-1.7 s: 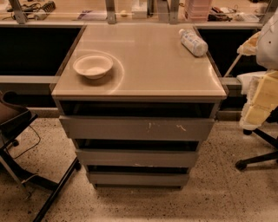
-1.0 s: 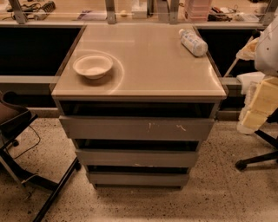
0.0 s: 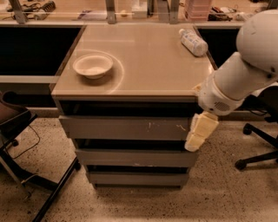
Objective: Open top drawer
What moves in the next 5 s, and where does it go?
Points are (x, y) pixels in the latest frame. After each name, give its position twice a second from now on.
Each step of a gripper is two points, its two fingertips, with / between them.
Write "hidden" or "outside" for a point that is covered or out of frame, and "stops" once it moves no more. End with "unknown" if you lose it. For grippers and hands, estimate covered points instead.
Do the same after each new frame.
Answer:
robot gripper with yellow padded fingers: (190, 148)/(194, 90) (185, 146)/(191, 91) (180, 144)/(189, 91) (162, 154)/(173, 105) (150, 154)/(166, 108) (150, 152)/(166, 109) (152, 147)/(168, 110) (152, 148)/(168, 111) (145, 154)/(160, 120) (146, 150)/(159, 122) (149, 144)/(159, 124)

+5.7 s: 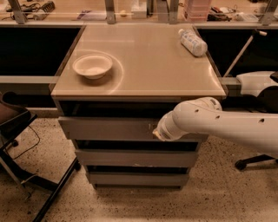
gray top drawer: (137, 123) (136, 124) (136, 125) (136, 126) (136, 127) (136, 128) (136, 129) (136, 131) (136, 135) (136, 137) (136, 138)
robot gripper with yellow padded fingers: (154, 133)/(158, 125) (154, 132)/(158, 126) (154, 131)/(159, 126) (154, 132)/(159, 126) (154, 134)/(159, 128) (154, 136)/(160, 129) (154, 136)/(160, 129) (155, 139)/(160, 130) (155, 144)/(160, 134) (155, 148)/(160, 137) (156, 150)/(161, 139)

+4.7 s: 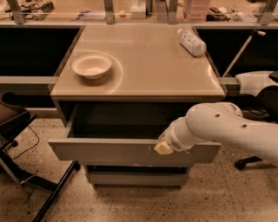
gray top drawer: (136, 138) (136, 139) (136, 141) (136, 143) (136, 146) (136, 146) (136, 147) (136, 150) (136, 150) stops
robot gripper with yellow padded fingers: (155, 149)/(160, 138) (156, 150)/(161, 140) (157, 153)/(161, 143) (157, 155)/(162, 145) (158, 160)/(163, 149) (158, 160)/(163, 149) (159, 163)/(163, 152) (159, 166)/(163, 155) (160, 168)/(164, 156) (160, 169)/(164, 157) (160, 171)/(164, 159)

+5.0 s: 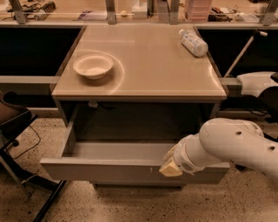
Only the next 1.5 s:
robot gripper with yellow padded fingers: (160, 171)/(164, 159) (160, 171)/(164, 159) (160, 172)/(167, 155) (160, 173)/(169, 151)

